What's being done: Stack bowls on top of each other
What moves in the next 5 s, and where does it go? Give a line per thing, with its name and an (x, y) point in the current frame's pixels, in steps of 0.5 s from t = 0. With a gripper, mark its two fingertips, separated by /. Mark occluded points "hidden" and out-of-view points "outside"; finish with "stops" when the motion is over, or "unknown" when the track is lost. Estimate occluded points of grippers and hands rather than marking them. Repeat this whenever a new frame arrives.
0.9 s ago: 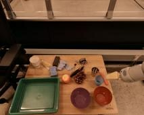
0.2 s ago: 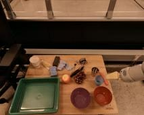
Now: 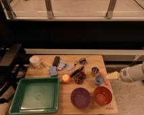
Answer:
red bowl: (103, 96) (103, 96) (103, 96) (103, 96) (103, 96) (103, 96) (103, 96) (102, 95) (105, 93) (106, 91) (95, 93)
robot's right gripper: (119, 82)/(106, 79) (119, 82)/(106, 79) (119, 82)/(106, 79) (120, 81)/(107, 79) (124, 86)/(110, 84) (124, 95)/(109, 93) (119, 99)/(106, 96) (113, 101)/(108, 100) (115, 97)/(114, 97) (117, 93)/(116, 93) (106, 93)/(105, 94)

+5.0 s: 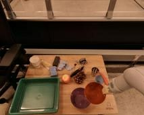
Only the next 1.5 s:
red bowl: (95, 93) (83, 98) (82, 98) (81, 98)
robot's right gripper: (106, 93)/(105, 94) (94, 96)/(92, 97) (96, 96)/(85, 98) (97, 94)/(84, 97)

